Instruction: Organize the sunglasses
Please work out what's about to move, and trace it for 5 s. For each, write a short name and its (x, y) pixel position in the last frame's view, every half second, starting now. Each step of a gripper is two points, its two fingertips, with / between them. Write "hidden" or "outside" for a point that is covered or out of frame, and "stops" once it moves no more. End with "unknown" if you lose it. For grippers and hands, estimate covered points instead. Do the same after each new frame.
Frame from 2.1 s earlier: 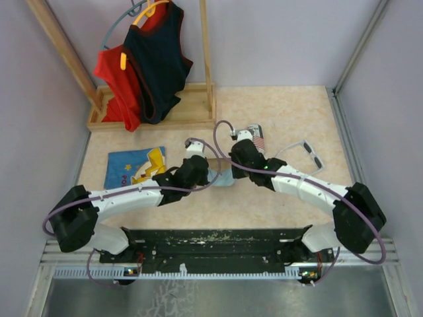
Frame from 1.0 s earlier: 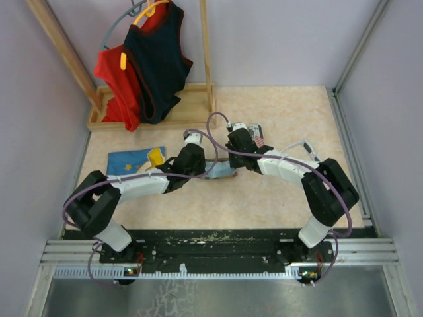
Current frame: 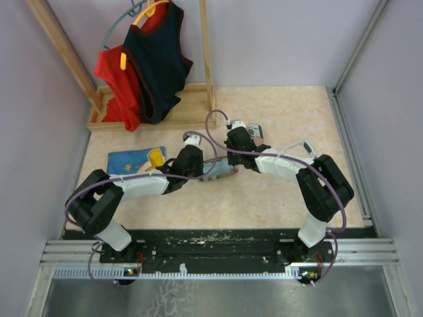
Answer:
robot's left gripper: (202, 165)/(202, 165) (200, 166)/(200, 166) (200, 164)/(200, 164) (199, 163)/(199, 163) (198, 163)/(199, 163) (195, 163)/(200, 163) (191, 161)/(199, 161) (183, 156)/(193, 155) (177, 161)/(187, 161) stops
robot's right gripper: (230, 158)/(230, 158) (231, 157)/(231, 157) (231, 157)/(232, 157) (231, 156)/(231, 156) (230, 156)/(232, 156) (231, 154)/(234, 154) (232, 154)/(237, 153) (225, 150)/(229, 149) (228, 156)/(232, 155) (229, 166)/(233, 164) (230, 174)/(235, 172)

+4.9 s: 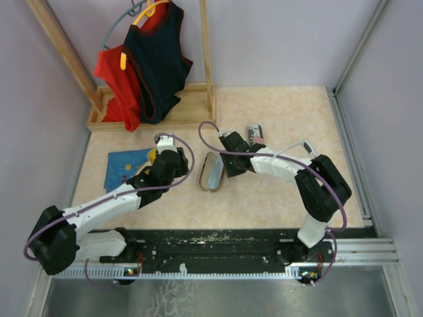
robot's left gripper: (176, 161)/(186, 160) (178, 162)/(188, 161) (182, 165)/(192, 165) (182, 165)/(192, 165) (182, 165)/(192, 164) (181, 165)/(192, 164) (181, 164)/(191, 164) (183, 169)/(193, 169) stops
robot's right gripper: (228, 174)/(232, 173) (267, 148)/(276, 148) (311, 163)/(320, 169) (312, 169)/(319, 176) (302, 176)/(305, 180) (278, 168)/(283, 173) (271, 158)/(279, 161) (303, 155)/(311, 155) (306, 155)/(311, 155) stops

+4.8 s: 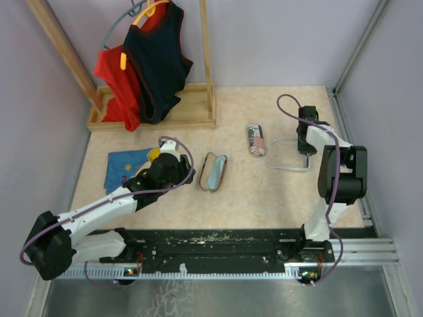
white sunglasses: (299, 155) (298, 154) (292, 149) (279, 141) (264, 135) (250, 146) (237, 157) (225, 165) (223, 163) (224, 160) (236, 147)
robot's left gripper: (183, 170)/(194, 170) (183, 170)/(194, 170) (183, 170)/(194, 170) (180, 167)/(191, 166) (169, 160)/(181, 159) (169, 148)/(181, 147) (183, 146)/(195, 147) (190, 149)/(201, 150) (206, 152)/(216, 154) (213, 152)/(223, 154) (204, 145)/(215, 148)
robot's right gripper: (308, 155)/(310, 155) (308, 154)/(310, 154) (309, 154)/(309, 154) (308, 133)/(309, 133) (275, 130)/(276, 130) (247, 148)/(247, 147) (234, 159)/(234, 159) (236, 156)/(237, 156) (232, 153)/(232, 153) (230, 152)/(230, 152) (254, 142)/(255, 142)

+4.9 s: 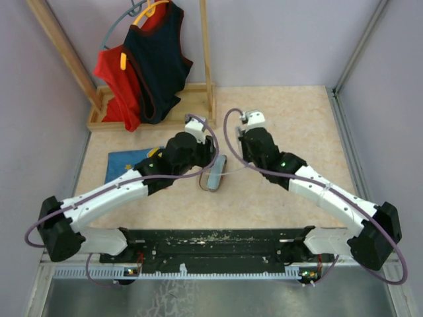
white sunglasses: (233, 149) (256, 130) (255, 135) (254, 138) (254, 141) (259, 158) (254, 164) (253, 164) (253, 165) (253, 168) (249, 168)
robot's left gripper: (207, 147)/(218, 151) (220, 155)/(220, 155) (234, 148)/(234, 148) (240, 144)/(240, 144) (244, 142)/(244, 142) (192, 145)/(200, 146) (185, 156)/(191, 156) (188, 165)/(199, 165) (198, 169)/(209, 170) (205, 170)/(212, 170) (211, 172)/(219, 173)
robot's right gripper: (245, 145)/(246, 145) (267, 127)/(268, 127) (262, 133)/(263, 133) (255, 138)/(255, 138) (253, 140)/(253, 140) (261, 157)/(261, 157) (255, 163)/(256, 163) (255, 162)/(255, 162) (254, 164)/(255, 164) (255, 166)/(255, 166) (250, 167)/(251, 167)

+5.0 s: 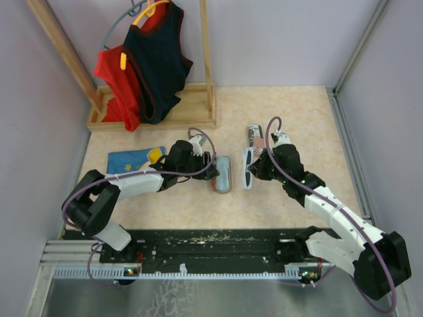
white sunglasses: (249, 168) (235, 170) (228, 168) (224, 173) stops
robot's right gripper: (249, 167)/(250, 167) (236, 170)/(237, 170) (228, 167)/(229, 167) (225, 172)/(226, 172) (225, 173)/(225, 173) (225, 174)/(226, 174) (225, 172)/(225, 172) (224, 172)/(225, 172) (224, 171)/(228, 172) (229, 169)/(235, 169) (230, 171)/(234, 172)

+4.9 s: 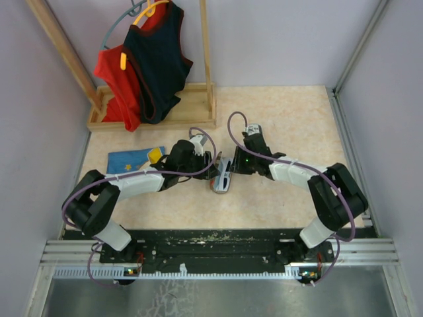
robot's left gripper: (212, 172)/(220, 173) (213, 172)/(220, 174) (214, 172)/(222, 174) (213, 172)/(221, 174) (213, 172)/(221, 174) (216, 172)/(224, 173) (219, 171)/(225, 172) (220, 170)/(226, 171) (222, 173)/(227, 174) (203, 155)/(216, 157) (173, 156)/(190, 156)
robot's right gripper: (230, 170)/(234, 170) (229, 174)/(232, 174) (229, 175)/(232, 175) (229, 164)/(235, 164) (237, 173)/(238, 174) (232, 175)/(234, 175) (232, 175)/(234, 175) (233, 175)/(234, 175) (233, 174)/(235, 174) (230, 162)/(248, 164) (213, 170)/(233, 167)

